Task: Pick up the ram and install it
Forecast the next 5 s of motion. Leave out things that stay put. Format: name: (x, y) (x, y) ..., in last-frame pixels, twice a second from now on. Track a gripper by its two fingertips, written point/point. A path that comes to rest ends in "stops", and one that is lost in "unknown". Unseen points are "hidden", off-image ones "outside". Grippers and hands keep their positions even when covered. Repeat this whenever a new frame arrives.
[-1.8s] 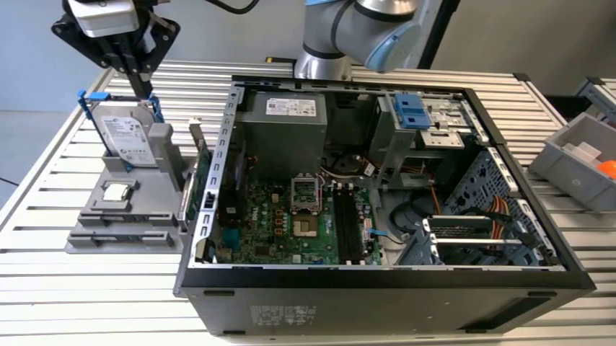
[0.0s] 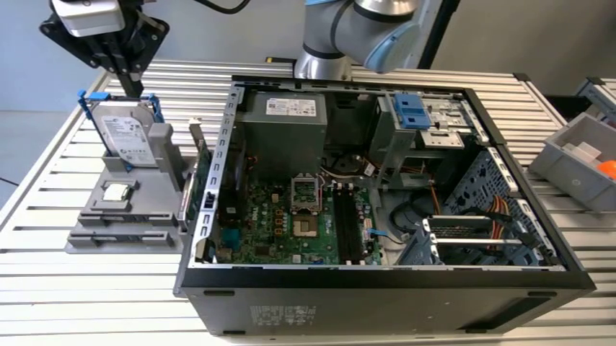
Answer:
gripper: (136, 93)/(136, 93) (133, 93)/(133, 93) (132, 93)/(132, 93) (132, 93)/(132, 93) (130, 93)/(130, 93) (127, 93)/(127, 93) (125, 93)/(125, 93) (120, 93)/(120, 93) (118, 93)/(118, 93) (113, 93)/(113, 93) (109, 92)/(109, 92)

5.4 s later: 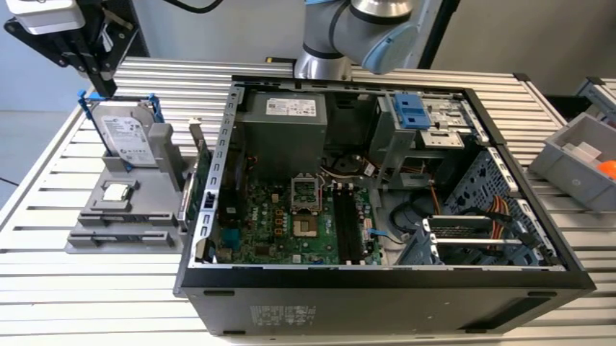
gripper: (108, 92)/(108, 92) (107, 92)/(107, 92) (107, 93)/(107, 93) (106, 95)/(106, 95) (103, 99)/(103, 99) (101, 104)/(101, 104) (98, 109)/(98, 109) (94, 115)/(94, 115) (91, 122)/(91, 122) (87, 125)/(87, 125) (84, 126)/(84, 126)

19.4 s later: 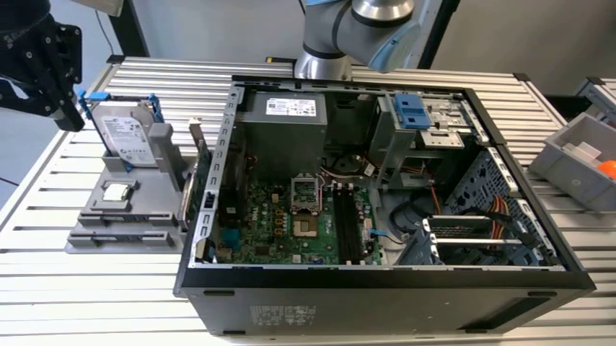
gripper: (73, 127)/(73, 127) (74, 125)/(74, 125) (74, 125)/(74, 125) (74, 125)/(74, 125) (74, 125)/(74, 125) (74, 125)/(74, 125) (74, 125)/(74, 125) (76, 118)/(68, 130) (85, 92)/(49, 145) stops

